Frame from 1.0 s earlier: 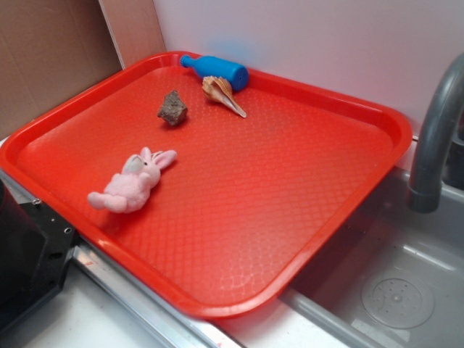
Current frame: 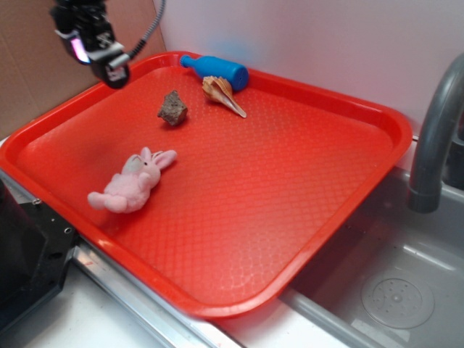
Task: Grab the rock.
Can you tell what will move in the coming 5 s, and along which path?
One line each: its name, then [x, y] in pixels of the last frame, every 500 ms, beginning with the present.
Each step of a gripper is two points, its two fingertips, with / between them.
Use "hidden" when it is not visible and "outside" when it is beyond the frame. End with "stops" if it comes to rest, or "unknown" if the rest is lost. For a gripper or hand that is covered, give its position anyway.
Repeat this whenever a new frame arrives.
brown rock: [173, 109] [173, 109] [173, 109] [176, 112] [183, 118] [161, 129] [161, 129] [161, 129] [161, 129] [159, 129] [181, 55]
robot's right gripper: [100, 65]/[124, 83] [169, 80]/[191, 100] [171, 90]/[196, 108] [177, 117]/[212, 133] [192, 116]/[214, 128] [173, 98]/[182, 103] [148, 86]/[166, 95] [139, 101]/[174, 117] [155, 128]/[186, 145] [158, 132]/[186, 145] [183, 55]/[210, 69]

